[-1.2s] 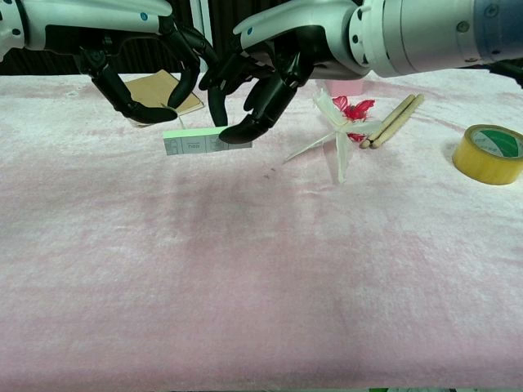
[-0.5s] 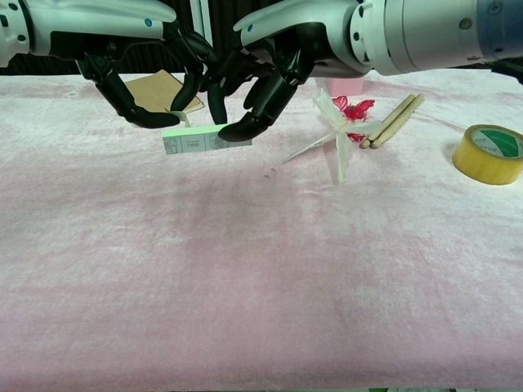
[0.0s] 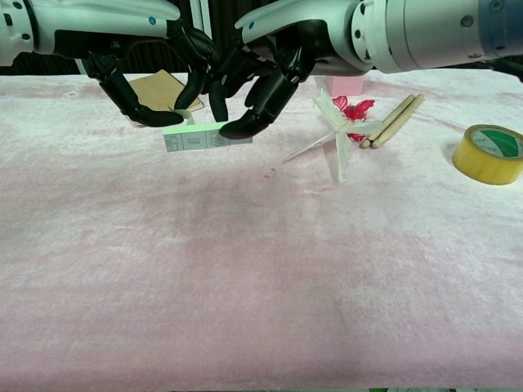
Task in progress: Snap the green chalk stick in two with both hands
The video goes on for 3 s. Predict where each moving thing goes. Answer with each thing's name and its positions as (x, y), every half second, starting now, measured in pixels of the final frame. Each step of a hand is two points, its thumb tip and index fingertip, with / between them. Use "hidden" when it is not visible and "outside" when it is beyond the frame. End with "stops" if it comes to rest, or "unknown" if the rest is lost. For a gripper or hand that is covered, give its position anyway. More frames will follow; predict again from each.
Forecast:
green sticky note pad: (208, 136) (248, 131) (325, 137) (379, 171) (388, 211) (387, 232) (387, 238)
thin green paper strip: (187, 117) (180, 117) (107, 108) (57, 151) (58, 209) (68, 240) (69, 247)
left robot hand: (182, 119)/(178, 109) (161, 115)/(157, 104) (92, 111)/(86, 102) (42, 150)/(36, 143) (44, 208)/(39, 202) (37, 218)/(68, 175) outside
right robot hand: (220, 131)/(222, 122) (261, 131)/(261, 121) (336, 135)/(337, 125) (388, 170)/(388, 161) (395, 211)/(396, 202) (406, 233)/(389, 188) outside

